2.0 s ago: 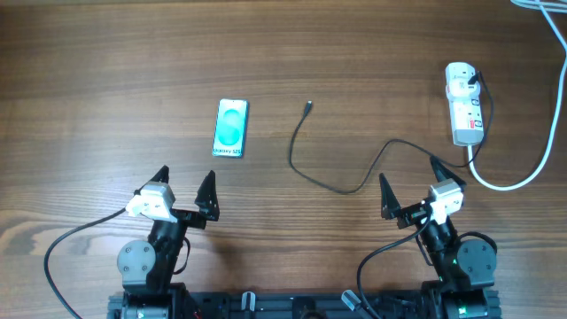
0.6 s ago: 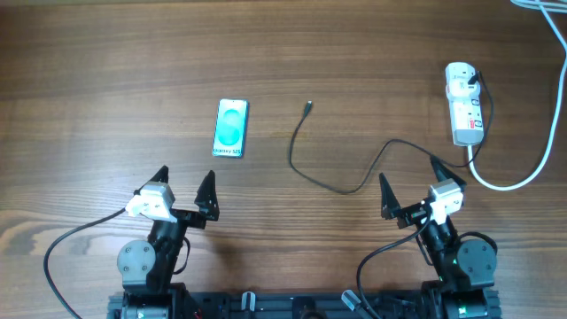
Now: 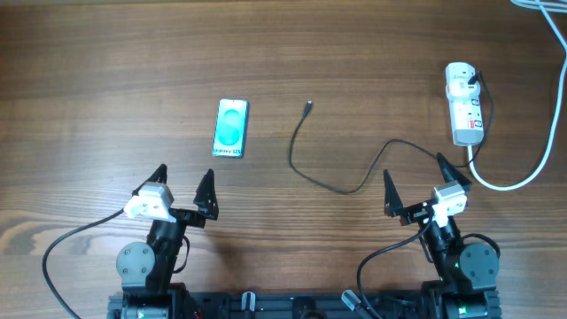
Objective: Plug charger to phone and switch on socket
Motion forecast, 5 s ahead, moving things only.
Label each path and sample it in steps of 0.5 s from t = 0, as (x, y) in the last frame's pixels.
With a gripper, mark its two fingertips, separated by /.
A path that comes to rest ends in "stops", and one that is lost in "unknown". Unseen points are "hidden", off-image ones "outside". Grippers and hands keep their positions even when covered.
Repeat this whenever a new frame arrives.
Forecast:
blue-screened smartphone: (230, 128) (230, 128) (230, 128) (230, 128) (230, 128) (230, 128) (230, 128) (229, 128) (228, 126) (227, 121) (246, 120)
robot's left gripper: (166, 165)/(209, 170) (169, 162)/(212, 170) (167, 148)/(212, 159) (176, 97)/(219, 95) (202, 96)/(243, 96) (205, 121)/(242, 119) (212, 126)/(246, 125) (215, 128)/(245, 127) (218, 129)/(242, 127) (216, 120)/(241, 118) (227, 121)/(251, 115)
robot's right gripper: (387, 170)/(436, 154) (375, 175)/(421, 153) (367, 160)/(408, 133) (366, 142)/(406, 125) (353, 113)/(389, 112) stops

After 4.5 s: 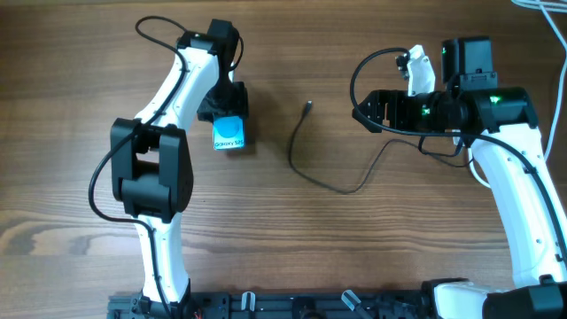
blue-screened smartphone: (227, 121) (246, 120) (266, 119) (283, 112) (281, 99) (268, 89) (268, 91) (268, 91) (268, 91) (253, 113) (253, 119)
robot's left gripper: (216, 120)/(241, 118) (227, 121)/(251, 115) (259, 121)/(280, 108) (284, 124)/(299, 102) (271, 108)/(278, 79) (267, 97)/(269, 66) (267, 105)/(269, 73) (266, 105)/(269, 73) (266, 105)/(269, 73) (250, 124)/(261, 98) (237, 131)/(250, 107)
robot's right gripper: (355, 113)/(392, 114) (355, 113)/(392, 114) (357, 110)/(395, 113) (359, 109)/(398, 113) (359, 109)/(398, 113) (359, 109)/(398, 113) (359, 109)/(398, 113) (360, 109)/(399, 113) (360, 109)/(399, 113) (355, 107)/(394, 114) (282, 120)/(305, 124)

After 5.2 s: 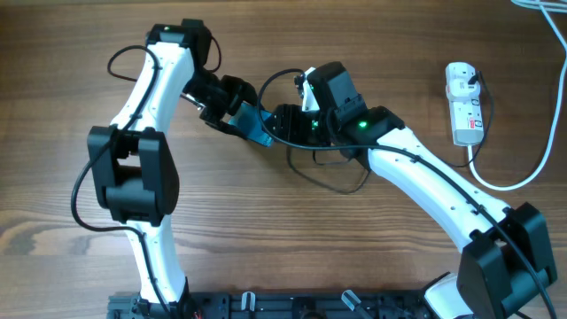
blue-screened smartphone: (252, 122) (256, 124) (258, 128) (260, 130) (296, 113) (348, 88) (395, 64) (381, 61) (367, 58) stops
robot's left gripper: (248, 134)/(261, 111) (253, 137)/(267, 114) (253, 136)/(267, 113) (261, 122)/(261, 122) (263, 114)/(264, 113) (289, 97)/(291, 93) (303, 98)/(305, 95) (305, 88)/(306, 86) (329, 71)/(331, 68) (358, 67)/(361, 64) (357, 54)/(360, 51)
robot's right gripper: (265, 127)/(287, 131) (262, 128)/(279, 134) (262, 132)/(269, 134) (263, 131)/(264, 132) (325, 95)/(326, 95) (427, 89)/(428, 90) (407, 70)/(407, 70) (363, 59)/(364, 59) (367, 64)/(367, 65) (371, 63)/(371, 64) (361, 66)/(361, 67)

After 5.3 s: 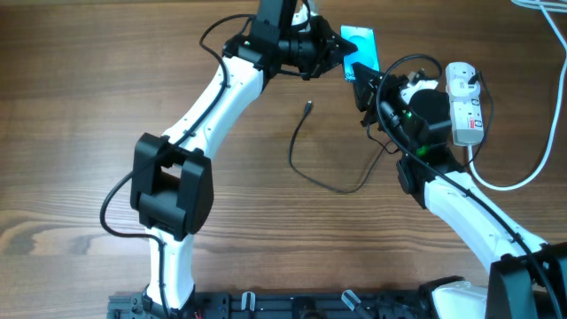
blue-screened smartphone: (361, 54) (355, 55) (349, 58) (345, 63) (343, 69) (352, 75) (355, 76) (357, 77) (359, 78) (321, 61) (249, 30)
robot's left gripper: (353, 51)/(354, 49) (348, 51)/(348, 50) (346, 54)/(346, 54) (349, 58)/(349, 58) (340, 64)/(340, 64) (346, 68)/(346, 67) (353, 71)/(353, 71) (354, 74)/(355, 72) (363, 78)/(364, 76) (372, 83)/(372, 82) (301, 40)/(302, 39)
robot's right gripper: (353, 67)/(353, 69) (347, 68)/(347, 70) (348, 69)/(348, 75) (376, 60)/(376, 63) (373, 83)/(374, 86) (368, 86)/(369, 86) (369, 85)/(369, 86) (369, 85)/(369, 85) (372, 84)/(372, 84) (374, 83)/(373, 84) (368, 86)/(373, 108)

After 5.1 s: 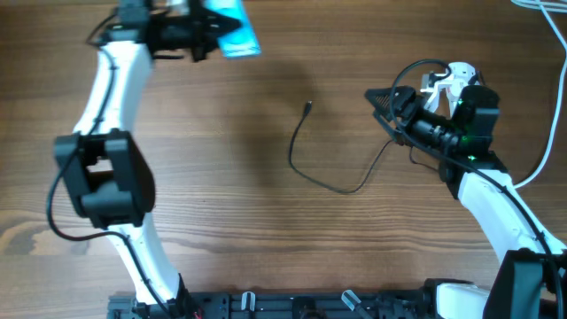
blue-screened smartphone: (230, 22) (190, 58) (202, 64) (214, 70) (216, 71) (216, 72) (217, 74) (217, 74) (226, 66) (243, 57) (258, 48)
black charger cable: (381, 152) (381, 152) (381, 152) (381, 152) (386, 155) (389, 158) (391, 160) (392, 160) (381, 154) (374, 158) (369, 167)
robot's left gripper: (244, 27)/(244, 26) (191, 57)/(191, 56) (196, 64)/(196, 63) (218, 67)/(219, 66) (218, 67)/(218, 66) (218, 68)/(218, 67) (218, 70)/(218, 69) (218, 71)/(218, 70) (227, 67)/(228, 66) (260, 60)/(261, 59) (266, 48)/(266, 48)
robot's right gripper: (367, 94)/(374, 111) (330, 94)/(353, 101) (307, 106)/(318, 109) (299, 110)/(309, 112) (302, 110)/(302, 110) (328, 114)/(329, 114) (327, 121)/(328, 121) (327, 123)/(331, 122) (297, 109)/(298, 109) (288, 126)/(289, 126) (295, 137)/(295, 136)

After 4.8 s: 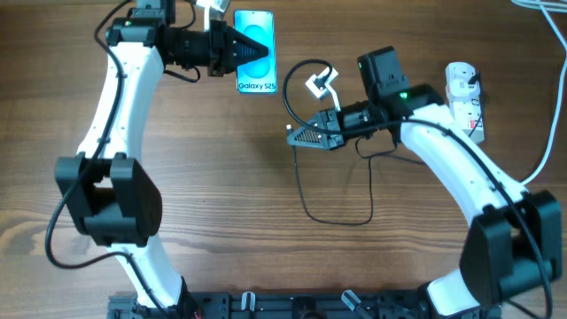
blue-screened smartphone: (255, 51) (261, 43) (285, 49) (295, 54) (301, 56) stops
robot's left gripper: (266, 53)/(267, 52) (272, 45)/(272, 45) (296, 51)/(296, 51) (311, 59)/(311, 59) stops
robot's right gripper: (289, 141)/(289, 141) (291, 151)/(291, 151) (293, 133)/(293, 133) (291, 121)/(291, 120) stops

